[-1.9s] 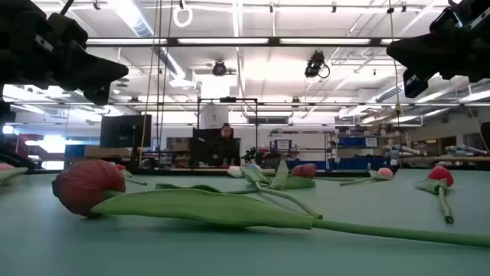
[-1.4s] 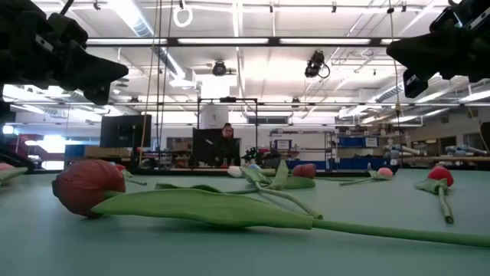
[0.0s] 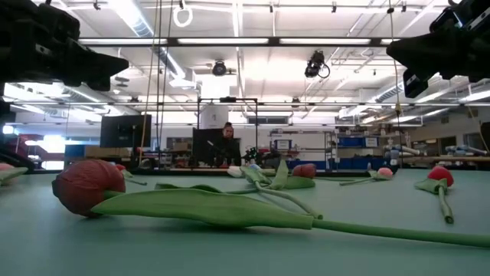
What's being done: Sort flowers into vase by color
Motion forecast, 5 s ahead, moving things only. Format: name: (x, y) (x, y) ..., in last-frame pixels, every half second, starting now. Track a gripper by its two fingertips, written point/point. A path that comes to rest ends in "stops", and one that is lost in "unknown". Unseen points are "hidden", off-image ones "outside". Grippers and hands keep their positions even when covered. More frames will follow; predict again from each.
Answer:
pink tulip: (372, 177) (372, 177) (372, 177) (372, 177) (372, 177) (372, 177) (372, 177) (372, 177) (372, 177) (372, 177) (333, 134)
robot's left gripper: (127, 66)/(125, 65) (131, 78)/(130, 76) (137, 98)/(137, 95) (138, 99)/(138, 98) (133, 95)/(136, 90) (144, 90)/(149, 79) (147, 86)/(152, 75) (126, 112)/(133, 103) (121, 116)/(129, 108) (122, 116)/(129, 107) (130, 108)/(137, 98)
robot's right gripper: (388, 47)/(385, 52) (386, 45)/(383, 50) outside (374, 59)/(373, 64) (350, 71)/(351, 76) (325, 91)/(329, 94) (285, 78)/(289, 82) (312, 139)/(325, 143) (370, 165)/(385, 163) (369, 181)/(380, 182) (361, 179)/(363, 179)

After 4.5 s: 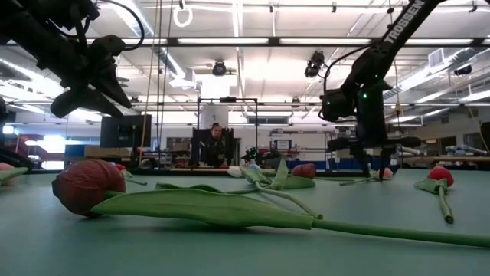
pink tulip: (372, 177) (333, 134) (293, 90) (261, 54) (258, 48) (256, 44) (256, 44) (256, 44) (256, 44) (225, 29) hidden
robot's left gripper: (122, 116)/(129, 107) (130, 108)/(137, 98) (170, 70)/(174, 57) (208, 45)/(211, 27) (248, 23)/outside (250, 14)/(253, 4) (254, 11)/outside (256, 5)/outside (256, 1)/(257, 0) outside outside
robot's right gripper: (369, 181)/(380, 182) (361, 179)/(363, 179) (285, 120)/(285, 120) (251, 36)/(251, 37) (248, 22)/(248, 22) (248, 15)/(248, 16) (248, 12)/(248, 13) (247, 7)/(247, 8) (247, 9)/(248, 12) outside outside

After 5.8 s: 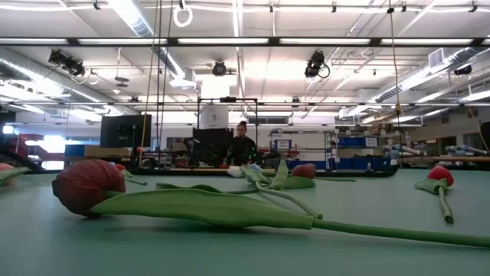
pink tulip: (8, 173) (8, 173) (8, 173) (8, 173) (8, 173) (8, 173) (8, 173) (8, 173) (8, 173) (8, 173) (34, 145)
robot's left gripper: outside outside outside outside outside outside (79, 44)/(86, 23) (49, 97)/(67, 89) outside/(18, 142) outside/(15, 171) outside/(31, 195)

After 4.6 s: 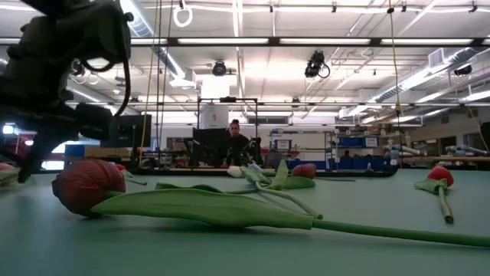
pink tulip: (8, 173) (41, 138) (73, 103) (100, 75) hidden hidden hidden hidden hidden hidden hidden
robot's left gripper: outside/(19, 181) outside/(28, 195) (15, 166)/(17, 166) (118, 39)/(118, 38) outside outside outside outside outside outside outside

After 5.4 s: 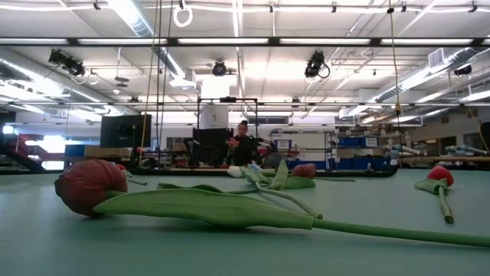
dark pink tulip: (264, 182) (264, 182) (264, 182) (264, 182) (264, 182) (265, 182) (266, 183) (274, 130) (279, 82) hidden hidden
blue and white tulip: (271, 187) (271, 187) (271, 187) (271, 187) (271, 187) (272, 186) (275, 183) (265, 144) (234, 154) (220, 177) (223, 177)
robot's left gripper: outside outside outside (245, 91)/(259, 77) (261, 162)/(282, 153) (267, 171)/(286, 164) (270, 195)/(288, 191) (278, 154)/(279, 154) (283, 88)/(283, 87) outside outside

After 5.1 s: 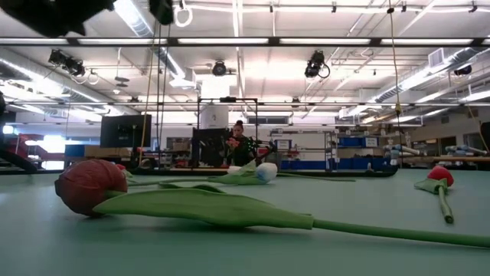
robot's left gripper: outside outside outside outside outside outside outside outside outside (207, 49)/(202, 25) (202, 38)/(201, 11)

